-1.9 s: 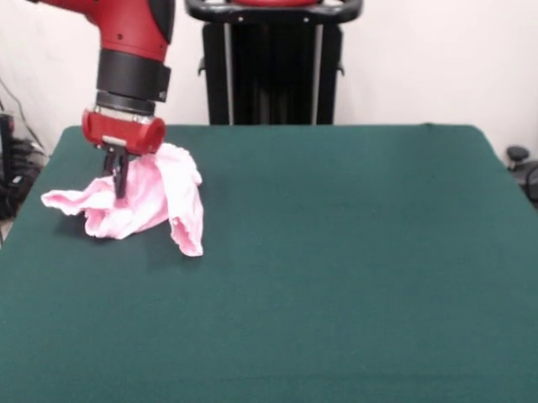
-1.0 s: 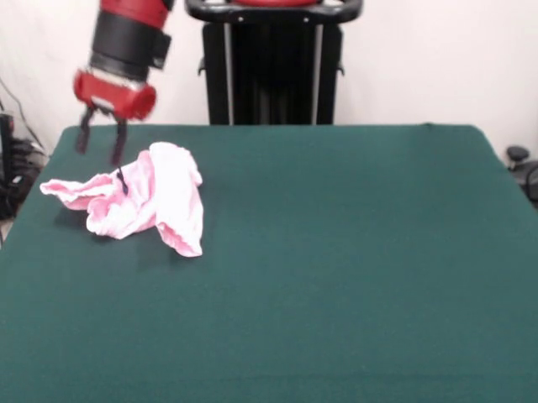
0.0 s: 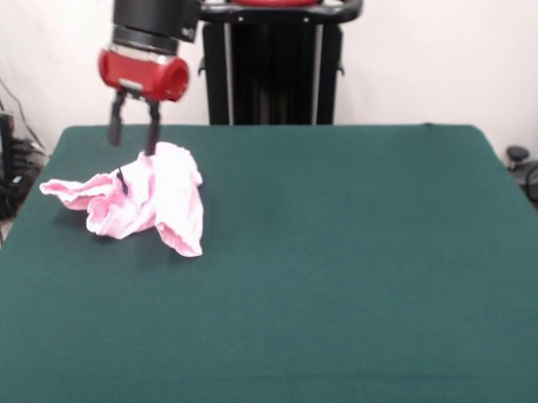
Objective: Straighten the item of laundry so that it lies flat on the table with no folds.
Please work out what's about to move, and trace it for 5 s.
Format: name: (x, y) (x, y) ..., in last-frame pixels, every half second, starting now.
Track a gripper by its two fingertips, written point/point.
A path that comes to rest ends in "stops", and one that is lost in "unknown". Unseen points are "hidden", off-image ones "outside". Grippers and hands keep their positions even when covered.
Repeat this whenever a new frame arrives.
pink baby pants: (144, 198) (144, 198) (145, 200) (148, 201) (151, 202) (147, 210) (153, 229) (194, 250) (272, 264) (290, 265) (292, 265)
gripper: (142, 151)/(118, 143) (190, 176)/(164, 170) (206, 189)/(180, 184) (225, 201)/(198, 195) (208, 196)/(208, 196) (192, 177)/(192, 177) (186, 218)/(186, 218) (259, 251)/(259, 251) (352, 249)/(352, 249) (392, 227)/(368, 225) (344, 165)/(310, 158)

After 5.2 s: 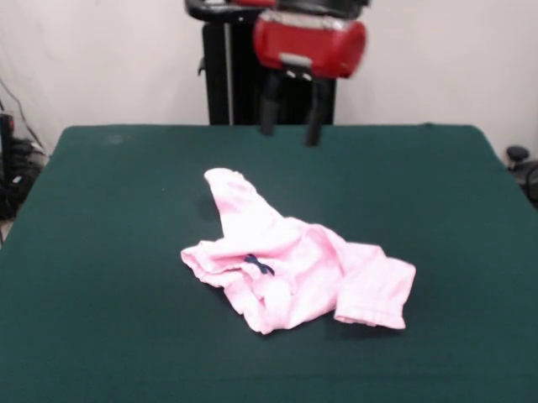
gripper: (306, 143)/(274, 134) (226, 135)/(199, 123) (186, 185)/(161, 176) (207, 198)/(187, 192) (251, 172)/(225, 168) (293, 173)/(262, 172) (293, 196)/(263, 194) (273, 198)/(246, 195) (256, 200)/(242, 198) (245, 198)/(245, 198) (253, 194)/(253, 194)

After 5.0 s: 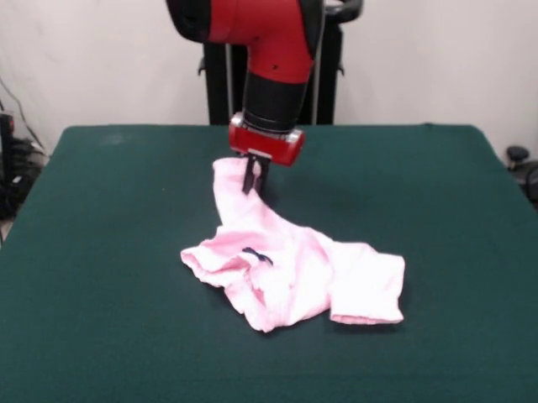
pink baby pants: (287, 261) (289, 260) (290, 258) (294, 250) (303, 243) (310, 239) stops
gripper: (253, 194)/(253, 194) (273, 190)/(273, 190) (276, 190)/(276, 190) (297, 183)/(297, 183) (341, 178)/(341, 178) (358, 186)/(352, 182) (369, 167)/(351, 154) (336, 167)/(319, 154) (311, 228)/(293, 212) (298, 271)/(277, 253) (336, 278)/(313, 259)

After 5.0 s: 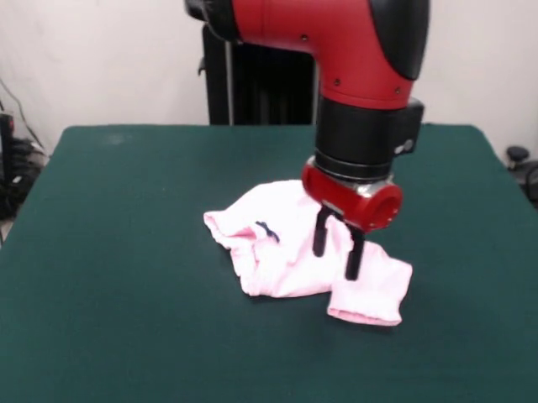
pink baby pants: (310, 239) (310, 239) (309, 240) (307, 241) (306, 237) (304, 229) (306, 226) (298, 224) stops
gripper: (340, 277)/(317, 259) (409, 272)/(380, 255) (398, 310)/(371, 291) (392, 324)/(370, 309) (367, 300)/(367, 300) (372, 240)/(372, 240) (393, 220)/(393, 220) (365, 223)/(365, 223) (355, 209)/(355, 209) (355, 204)/(348, 185) (362, 164)/(357, 146)

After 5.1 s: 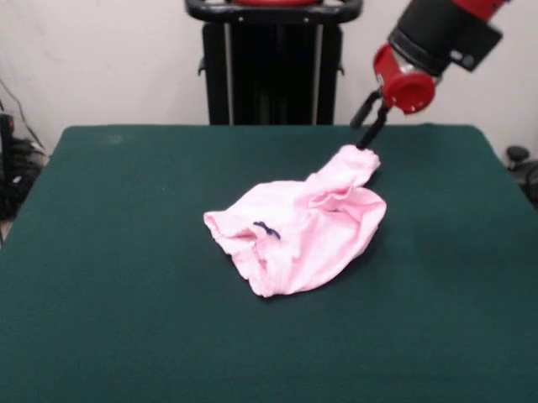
gripper: (357, 148)/(353, 132) (278, 137)/(278, 124) (248, 190)/(248, 190) (305, 222)/(305, 222) (338, 215)/(338, 215) (327, 215)/(327, 215) (312, 202)/(312, 202) (313, 188)/(313, 188) (334, 186)/(334, 186) (367, 180)/(367, 180) (353, 190)/(353, 190)

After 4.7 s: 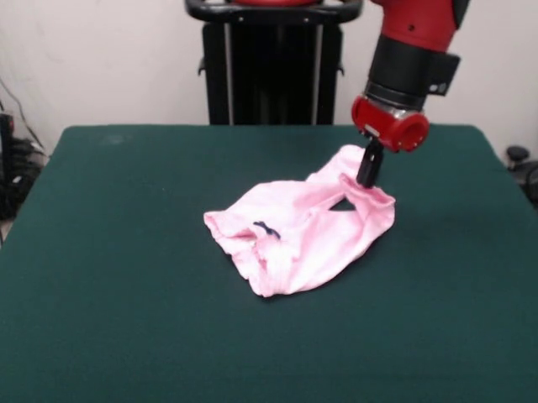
pink baby pants: (302, 222) (301, 223) (300, 224) (300, 224) (300, 225) (297, 226) (298, 226) (299, 226) (312, 226) (317, 226) (317, 226)
gripper: (363, 184)/(363, 184) (353, 191)/(353, 191) (365, 202)/(365, 202) (373, 204)/(373, 204) (344, 204)/(344, 204) (314, 205)/(314, 205) (314, 220)/(314, 220) (326, 222)/(326, 222) (410, 211)/(410, 211) (464, 188)/(464, 188) (474, 182)/(474, 182)

